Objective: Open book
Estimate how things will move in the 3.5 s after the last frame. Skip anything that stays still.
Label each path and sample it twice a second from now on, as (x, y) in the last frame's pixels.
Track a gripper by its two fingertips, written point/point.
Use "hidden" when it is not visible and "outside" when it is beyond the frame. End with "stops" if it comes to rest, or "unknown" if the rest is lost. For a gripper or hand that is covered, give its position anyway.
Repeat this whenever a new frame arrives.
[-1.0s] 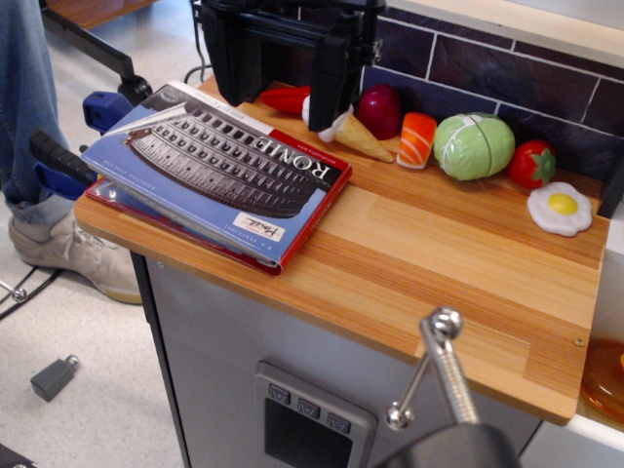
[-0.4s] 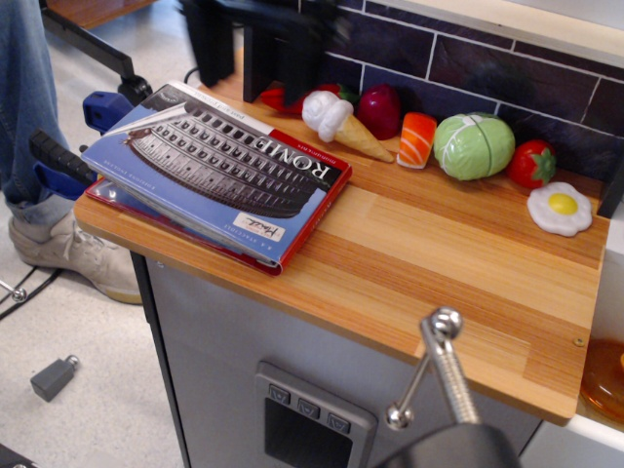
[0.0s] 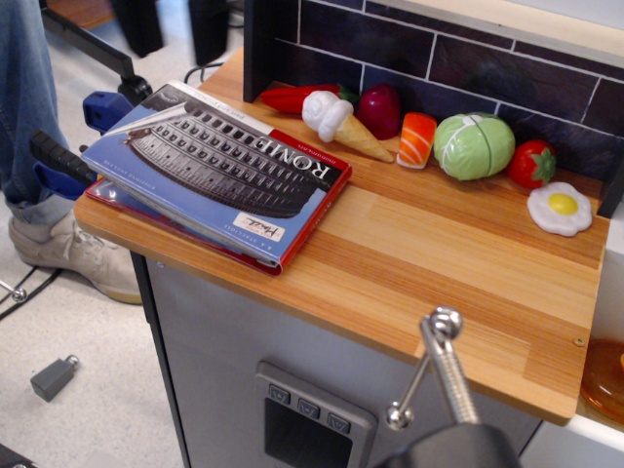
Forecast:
blue and red Rome book: (217, 175) (217, 175) (217, 175) (217, 175) (218, 172) (223, 164) (234, 158) (249, 166)
black gripper: (145, 53)/(210, 63) (113, 65)/(165, 80) (107, 95)/(156, 113) (119, 124)/(165, 144) (128, 114)/(174, 128) (152, 81)/(203, 86) (207, 68)/(274, 76) (267, 101)/(338, 95)

